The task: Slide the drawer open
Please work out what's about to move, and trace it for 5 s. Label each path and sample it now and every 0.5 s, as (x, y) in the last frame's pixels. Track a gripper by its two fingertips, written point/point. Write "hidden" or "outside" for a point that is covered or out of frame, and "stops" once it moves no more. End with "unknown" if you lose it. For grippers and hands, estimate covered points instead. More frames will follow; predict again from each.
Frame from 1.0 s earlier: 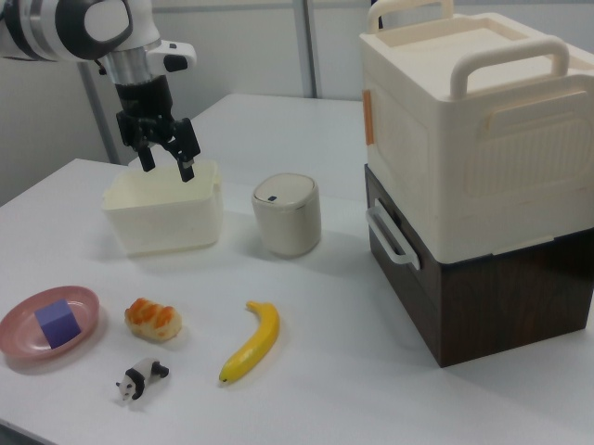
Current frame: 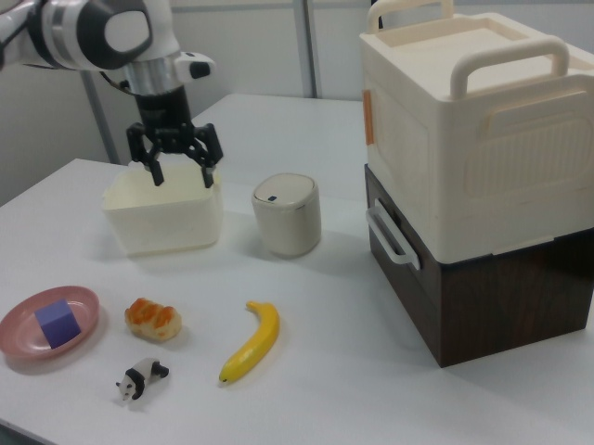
wooden drawer with white handle: (403, 235) (403, 235) (403, 235) (403, 235) (403, 235) (403, 235) (403, 235) (402, 235) (399, 238) (392, 243) (385, 248)
gripper: (209, 187)/(164, 186) (288, 198)/(241, 207) (343, 206)/(300, 226) (372, 218)/(334, 240) (390, 238)/(356, 258) (392, 228)/(363, 246) (393, 226)/(369, 244) (388, 233)/(377, 241) (384, 236)/(379, 240) (353, 245)/(348, 249) (335, 250)/(329, 254)

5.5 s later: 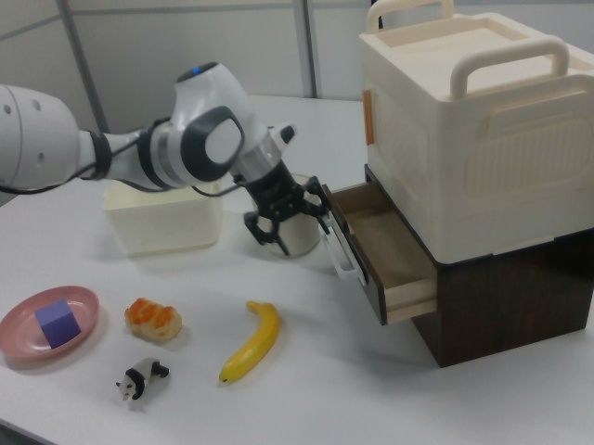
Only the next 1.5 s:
gripper: (330, 234)/(295, 254) (258, 204)/(213, 211) (227, 198)/(190, 195) (208, 190)/(169, 184)

